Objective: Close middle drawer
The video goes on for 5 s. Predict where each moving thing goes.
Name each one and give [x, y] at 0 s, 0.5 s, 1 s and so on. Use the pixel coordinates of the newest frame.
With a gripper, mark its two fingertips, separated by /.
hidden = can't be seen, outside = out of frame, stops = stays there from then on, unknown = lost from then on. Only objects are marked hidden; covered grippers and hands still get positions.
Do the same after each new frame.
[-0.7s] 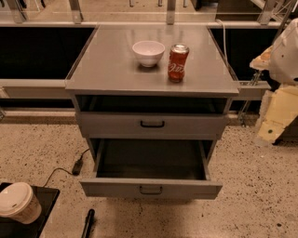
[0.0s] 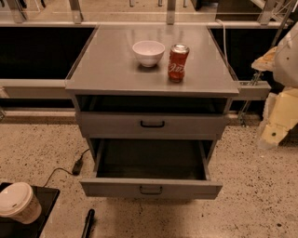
robot gripper: [252, 66]/[263, 146] [255, 106]/[266, 189] [244, 159]/[257, 220] [225, 206]/[237, 236] [205, 212]/[216, 236] [190, 208]/[202, 236] [189, 204]/[199, 236] [198, 207]/[207, 236] [202, 207]/[211, 236] [203, 202]/[209, 236] [201, 187]/[204, 226]

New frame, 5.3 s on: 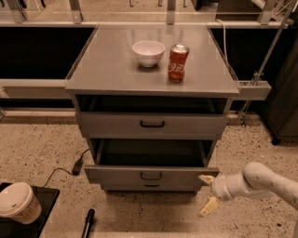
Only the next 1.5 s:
grey drawer with black handle: [152, 160] [152, 151] [152, 148] [152, 147]
robot gripper: [199, 177]/[201, 214] [197, 173]/[199, 209] [196, 167]/[194, 202] [195, 163]/[191, 196]

